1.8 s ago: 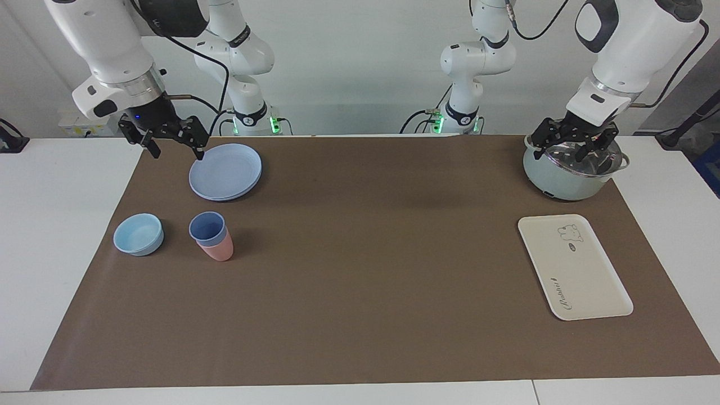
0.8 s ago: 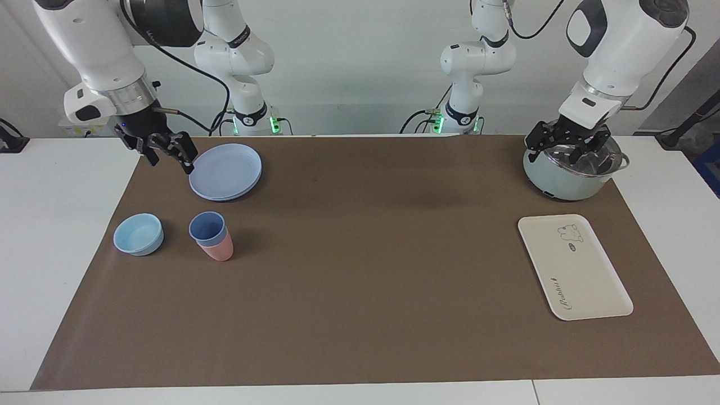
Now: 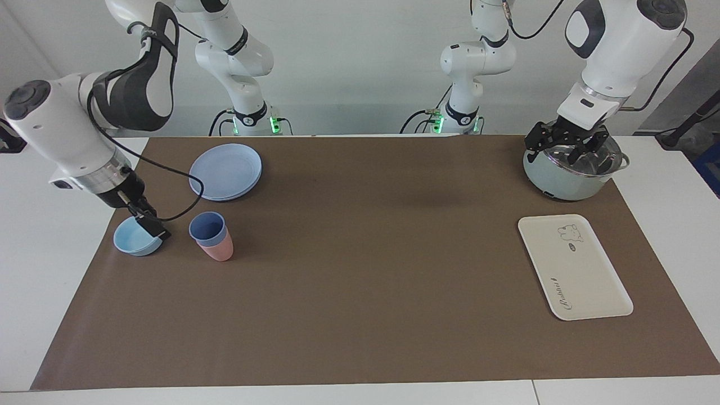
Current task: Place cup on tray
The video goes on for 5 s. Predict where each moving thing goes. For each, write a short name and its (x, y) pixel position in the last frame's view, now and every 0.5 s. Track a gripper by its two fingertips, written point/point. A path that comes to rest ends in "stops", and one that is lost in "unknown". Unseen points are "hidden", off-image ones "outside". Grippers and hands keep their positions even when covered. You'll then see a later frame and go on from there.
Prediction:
blue cup: (212, 234) (212, 234) (212, 234) (212, 233) (223, 226) (261, 207) (306, 185) (333, 176) (344, 177) stops
pink cup: (215, 241) (215, 241) (215, 241) (215, 240) (227, 233) (263, 215) (306, 195) (332, 186) (342, 187) stops
robot's left gripper: (532, 159)/(570, 160) (532, 158)/(570, 160) (531, 158)/(569, 160) (530, 159)/(568, 160) (530, 158)/(567, 160) (528, 160)/(565, 161) (461, 160)/(494, 157) (390, 159)/(419, 158) (365, 160)/(392, 160) (347, 171)/(371, 170) (358, 171)/(361, 171)
robot's right gripper: (161, 225)/(169, 249) (177, 239)/(178, 267) (201, 237)/(200, 265) (213, 232)/(213, 259) (229, 232)/(231, 253) (260, 215)/(265, 235) (307, 191)/(312, 213) (327, 183)/(332, 206) (337, 184)/(341, 207) stops

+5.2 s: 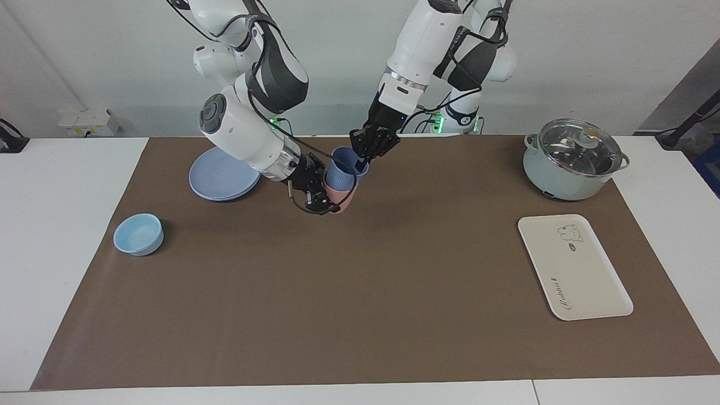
blue cup: (345, 172) (359, 160) (528, 190) (578, 238) (585, 247) (578, 252) stops
pink cup: (339, 190) (339, 190) (282, 208) (241, 230) (221, 238) stops
robot's left gripper: (360, 169)/(362, 169) (413, 146)/(415, 145) (545, 182)/(546, 181) (594, 232)/(595, 231) (598, 242)/(601, 241) (595, 235)/(618, 229) (553, 197)/(589, 197) (499, 178)/(535, 182) (511, 159)/(549, 160) (522, 146)/(562, 147) (527, 150)/(567, 150)
robot's right gripper: (335, 186)/(338, 209) (331, 188)/(333, 211) (283, 205)/(284, 228) (245, 227)/(244, 248) (226, 234)/(223, 256) (228, 234)/(223, 259) (219, 231)/(213, 259) (190, 216)/(191, 240) (173, 199)/(199, 206) (179, 185)/(215, 184) (169, 168)/(210, 167)

